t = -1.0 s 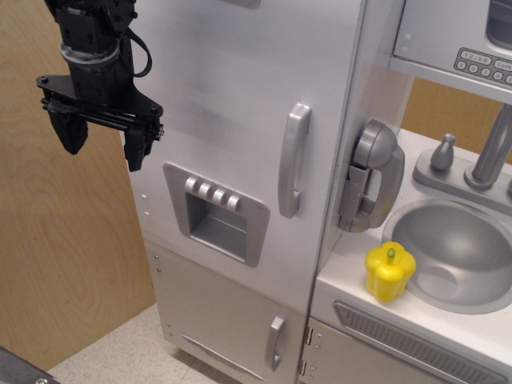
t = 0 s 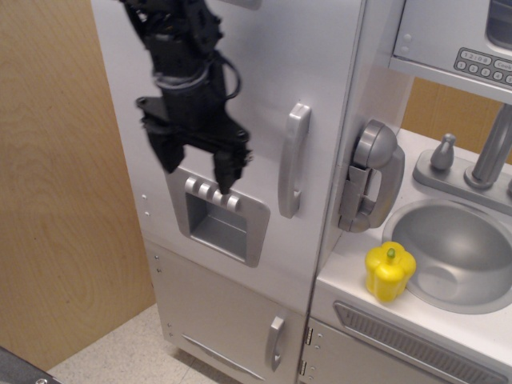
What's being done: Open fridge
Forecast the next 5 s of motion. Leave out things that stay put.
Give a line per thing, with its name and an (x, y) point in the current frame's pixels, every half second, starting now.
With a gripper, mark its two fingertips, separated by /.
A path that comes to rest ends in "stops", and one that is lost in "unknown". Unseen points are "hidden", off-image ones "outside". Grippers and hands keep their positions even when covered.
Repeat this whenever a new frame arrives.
silver fridge door with ice dispenser: (230, 134) (230, 134) (230, 134) (226, 137) (213, 144) (198, 151) (182, 158) (190, 154) (198, 150) stops
black two-finger gripper: (170, 172)/(225, 193) (212, 162)/(270, 183) (249, 151)/(309, 172) (254, 167)/(289, 181) (235, 191)/(255, 202) (199, 226)/(238, 250) (163, 262)/(222, 297) (222, 272)/(281, 310) (287, 280)/(350, 322) (316, 249)/(380, 282) (294, 223)/(354, 252)

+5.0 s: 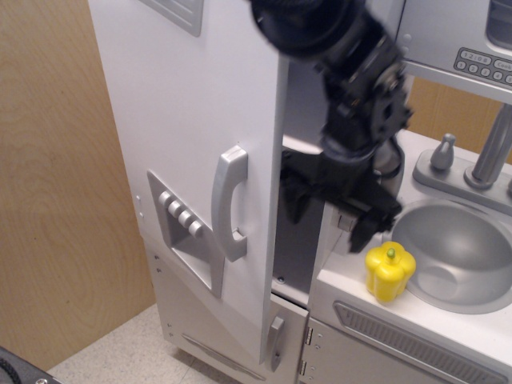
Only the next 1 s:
silver fridge door with ice dispenser: (198, 150) (134, 171) (70, 192)
black two-finger gripper: (294, 223)/(354, 252) (228, 248)/(288, 281) (163, 272)/(222, 310)

